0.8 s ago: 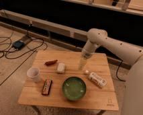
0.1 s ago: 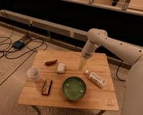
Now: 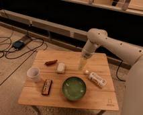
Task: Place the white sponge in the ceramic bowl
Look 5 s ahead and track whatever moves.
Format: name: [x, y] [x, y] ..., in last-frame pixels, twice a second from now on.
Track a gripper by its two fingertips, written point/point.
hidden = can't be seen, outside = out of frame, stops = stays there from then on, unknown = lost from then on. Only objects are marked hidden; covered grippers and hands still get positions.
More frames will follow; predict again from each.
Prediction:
robot's right gripper: [79, 70]/[80, 59] [79, 70]/[80, 59] [79, 70]/[80, 59] [79, 70]/[80, 59] [77, 68]/[76, 56] [68, 67]/[64, 55] [66, 70]/[61, 60] [64, 71]/[59, 61] [63, 73]/[59, 63] [63, 74]/[59, 64] [62, 71]/[60, 66]

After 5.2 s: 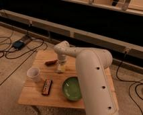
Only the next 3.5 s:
white sponge: [61, 68] [62, 66] [64, 65] [67, 65] [72, 68] [74, 73] [75, 78] [75, 81]
robot's right gripper: [62, 70]/[61, 67] [63, 68]/[63, 67] [64, 67]/[64, 67] [67, 65]/[66, 65] [72, 68]/[72, 67] [75, 75]/[74, 74] [78, 83]/[74, 75] [79, 87]/[74, 75]

